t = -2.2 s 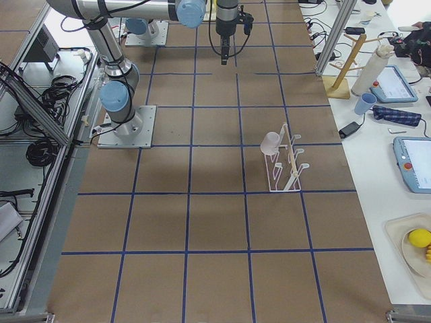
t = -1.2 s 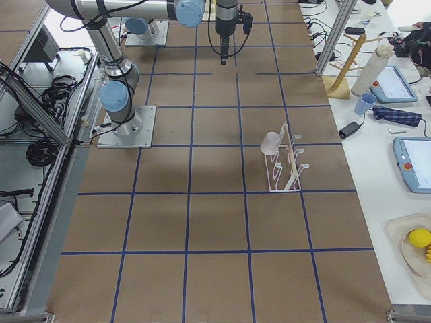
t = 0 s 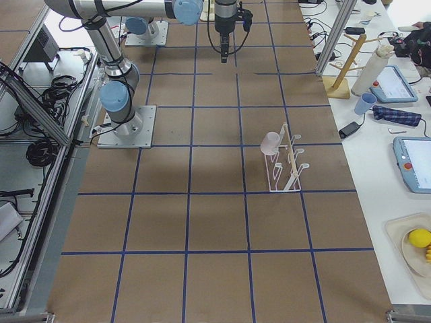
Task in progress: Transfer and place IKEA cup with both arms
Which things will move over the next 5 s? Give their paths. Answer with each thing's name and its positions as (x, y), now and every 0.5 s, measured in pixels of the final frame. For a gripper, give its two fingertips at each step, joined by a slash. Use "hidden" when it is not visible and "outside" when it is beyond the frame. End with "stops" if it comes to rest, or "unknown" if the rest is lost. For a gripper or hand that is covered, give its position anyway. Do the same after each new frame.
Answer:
robot's right gripper: (224, 49)/(224, 63) (223, 50)/(223, 64) (225, 51)/(224, 65) (236, 68)/(235, 83) (251, 96)/(253, 112) (263, 116)/(267, 132) (267, 124)/(272, 140) (268, 128)/(273, 144) (268, 131)/(273, 146) stops

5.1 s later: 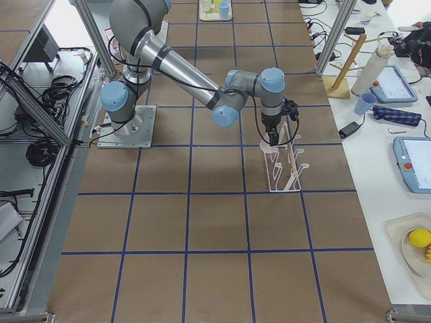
pale pink cup: (270, 141) (271, 139) (272, 136) (273, 134) (269, 111) hidden hidden hidden hidden hidden hidden
robot's right gripper: (269, 133)/(273, 146) (269, 135)/(272, 146) (272, 132)/(275, 143) (271, 125)/(275, 136) (268, 109)/(272, 119) (259, 63)/(264, 75) (252, 7)/(252, 24) outside/(248, 0) outside/(247, 3) outside outside

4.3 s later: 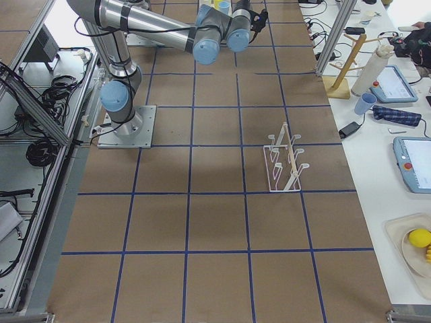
robot's right gripper: outside/(243, 0) outside outside outside outside outside outside outside/(245, 5) (256, 12)/(246, 33) (242, 38)/(234, 58) (230, 54)/(223, 70)

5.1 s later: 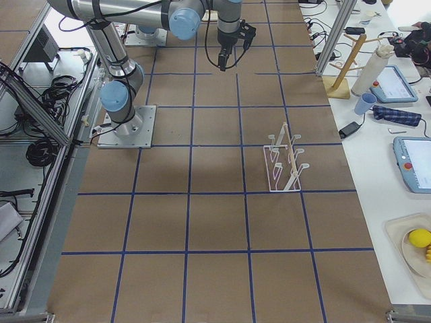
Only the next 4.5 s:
robot's left gripper: outside/(215, 0) (210, 3)/(210, 3) (209, 4)/(209, 4) (209, 6)/(209, 6) (209, 6)/(209, 9) outside/(211, 4) outside outside stops
robot's right gripper: (229, 55)/(223, 71) (226, 55)/(223, 68) (226, 53)/(223, 66) (225, 53)/(222, 66) (226, 53)/(223, 66) (226, 55)/(223, 68) (226, 55)/(223, 68) (225, 55)/(223, 68) (225, 51)/(222, 65) (223, 47)/(220, 62)

